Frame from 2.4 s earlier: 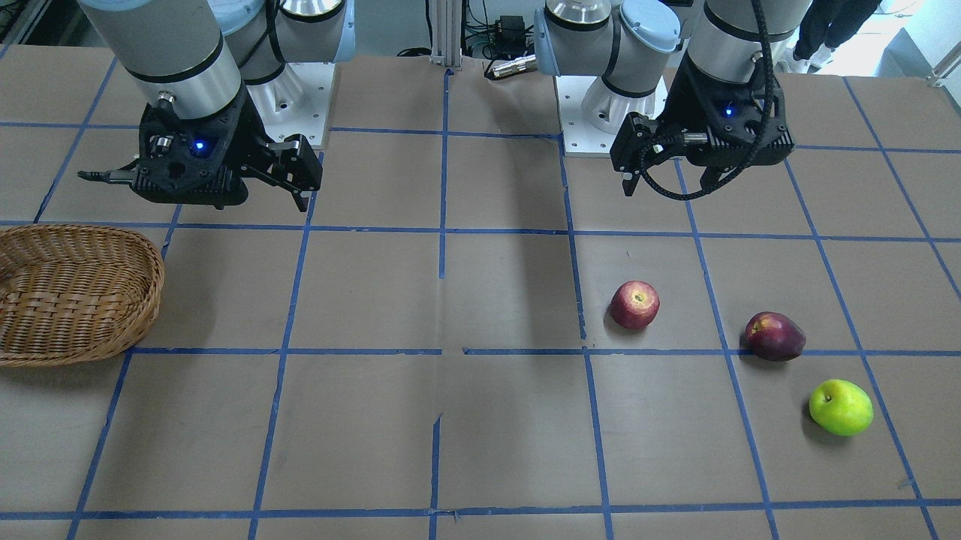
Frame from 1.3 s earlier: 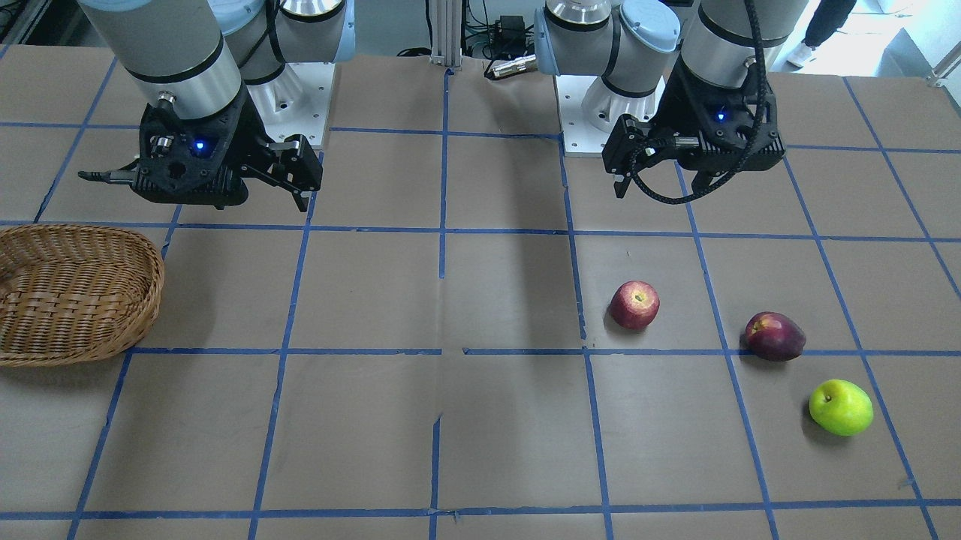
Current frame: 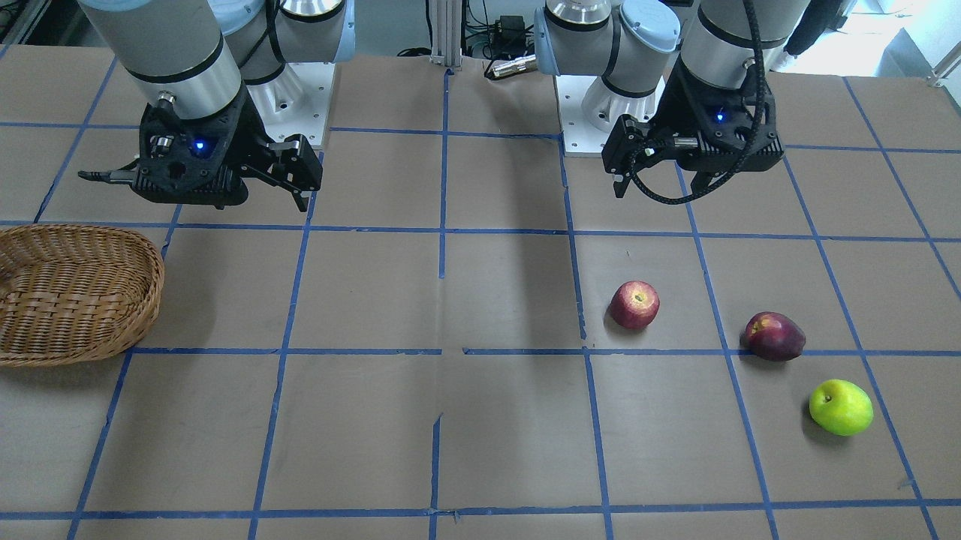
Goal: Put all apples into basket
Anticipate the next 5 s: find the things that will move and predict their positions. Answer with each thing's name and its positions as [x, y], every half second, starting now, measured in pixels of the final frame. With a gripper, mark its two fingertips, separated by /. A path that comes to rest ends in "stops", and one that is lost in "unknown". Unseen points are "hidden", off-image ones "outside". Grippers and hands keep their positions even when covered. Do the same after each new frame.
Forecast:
red apple: [634, 305] [634, 305] [634, 305] [634, 305] [634, 305] [634, 305] [634, 305] [633, 305] [593, 314] [553, 322] [504, 332]
robot's left gripper: [690, 194]/[619, 194] [692, 193]/[621, 193] [692, 193]/[622, 193] [704, 224]/[638, 219] [687, 287]/[632, 283] [672, 305]/[620, 301] [661, 305]/[612, 300] [658, 311]/[616, 306] [663, 314]/[621, 310] [594, 313]/[549, 314] [505, 322]/[460, 324]

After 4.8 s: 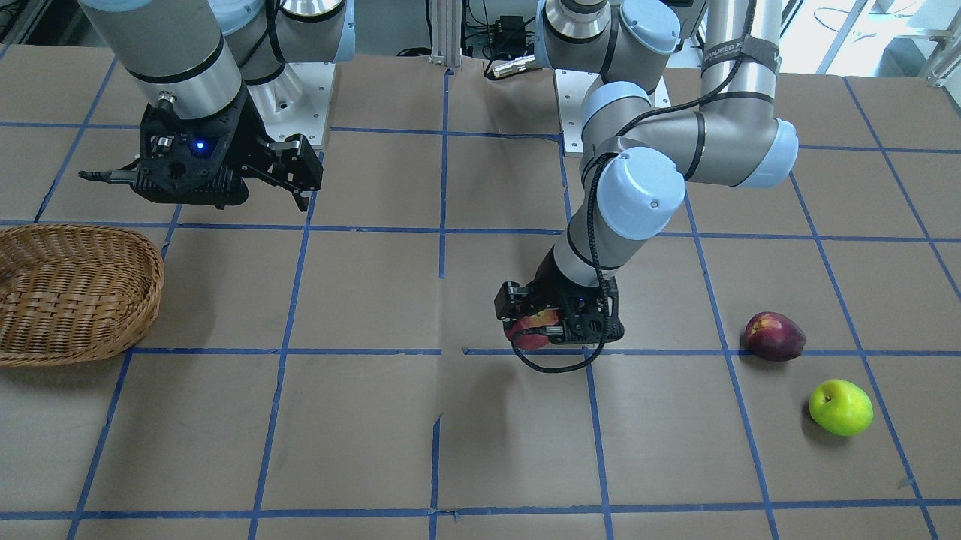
red apple: [533, 327] [474, 337] [452, 342] [453, 343] [453, 343] [453, 343] [453, 343] [391, 346] [308, 345] [176, 326] [45, 307]
dark purple apple: [773, 336] [773, 336] [773, 336] [773, 336] [773, 336] [773, 336] [773, 336] [773, 336] [767, 337] [730, 344] [693, 350]
robot's left gripper: [549, 321]/[505, 323] [472, 329]/[429, 331] [486, 338]/[435, 344] [556, 340]/[498, 345] [702, 315]/[636, 313] [751, 310]/[691, 311] [804, 310]/[753, 312] [802, 334]/[752, 331] [797, 343]/[748, 338] [794, 341]/[747, 335] [771, 342]/[717, 330]
robot's right gripper: [303, 205]/[228, 203] [303, 205]/[228, 203] [303, 207]/[228, 205] [318, 233]/[244, 235] [421, 319]/[357, 321] [476, 332]/[420, 336] [483, 340]/[431, 344] [468, 345]/[424, 350] [330, 338]/[279, 345] [129, 310]/[71, 320] [11, 301]/outside

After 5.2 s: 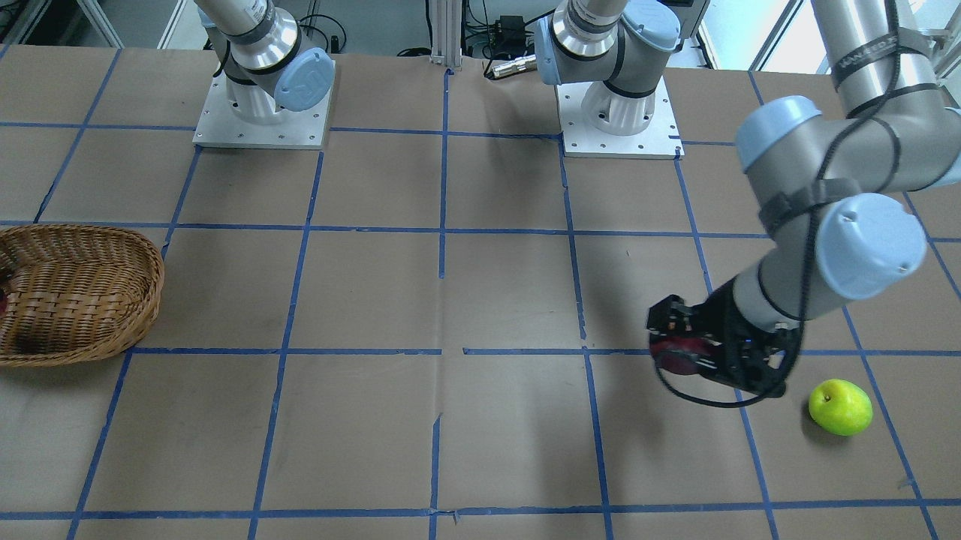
red apple: [0, 300] [1, 307] [2, 314] stops
dark purple apple: [680, 353] [592, 359] [504, 366] [434, 373] [435, 376] [437, 379] [437, 380] hidden hidden hidden [347, 380]
robot's left gripper: [713, 354]/[656, 337] [537, 362]/[480, 355] [458, 363]/[403, 363] [473, 366]/[418, 370] [541, 345]/[482, 351] [746, 359]/[689, 365] [873, 398]/[813, 388] [900, 423]/[842, 406] [882, 424]/[831, 409] [872, 424]/[824, 410] [865, 422]/[821, 408]
robot's right gripper: [1, 300]/outside outside outside [8, 296]/outside [132, 311]/[63, 313] [284, 323]/[218, 319] [416, 334]/[356, 338] [468, 354]/[410, 357] [468, 377]/[411, 382] [466, 386]/[411, 390] [390, 383]/[335, 381]

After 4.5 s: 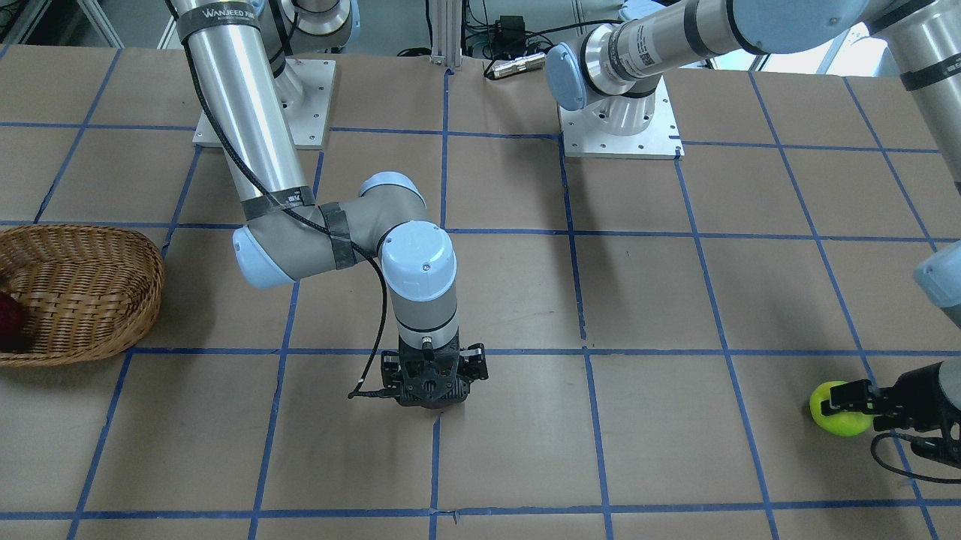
dark purple apple: hidden [347, 380] [195, 350] [52, 323] [30, 325] stops
green apple: [841, 407] [845, 405] [763, 382] [660, 363] [517, 371] [452, 371] [437, 370] stops
robot's left gripper: [872, 424]/[824, 410] [867, 423]/[821, 409] [832, 401]/[794, 391] [677, 368]/[631, 363] [538, 371]/[492, 375] [470, 378]/[426, 385] [455, 367]/[411, 372] [475, 360]/[419, 367] [584, 328]/[519, 331] [674, 250]/[599, 246] [694, 203]/[620, 205]
robot's right gripper: [466, 386]/[411, 390] [399, 384]/[344, 383] [219, 355]/[160, 347] [89, 327]/[29, 324] [59, 320]/[1, 323] [57, 308]/outside [121, 306]/[55, 318] [240, 317]/[177, 324] [317, 334]/[256, 339] [413, 347]/[352, 348] [459, 356]/[401, 355]

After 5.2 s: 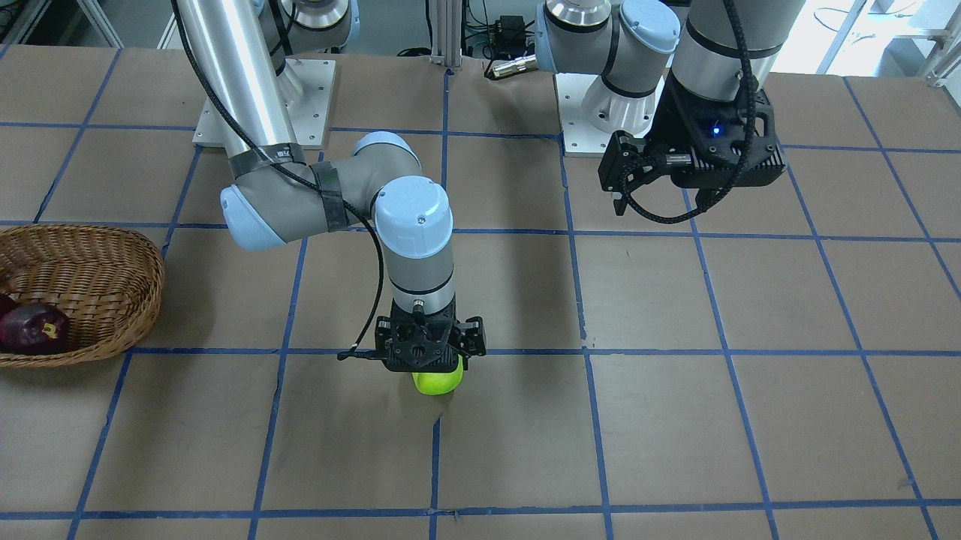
green apple: [437, 369] [437, 369] [399, 364] [278, 341] [144, 315] [129, 313] [113, 311] stops
robot's right gripper: [463, 363]/[407, 362] [464, 375]/[412, 375] [440, 373]/[392, 373] [306, 347]/[254, 345] [171, 319]/[113, 324] [122, 308]/[66, 316] [131, 295]/[65, 306] [161, 246]/[90, 260] [235, 197]/[159, 203] [282, 185]/[206, 183] [281, 188]/[203, 185]

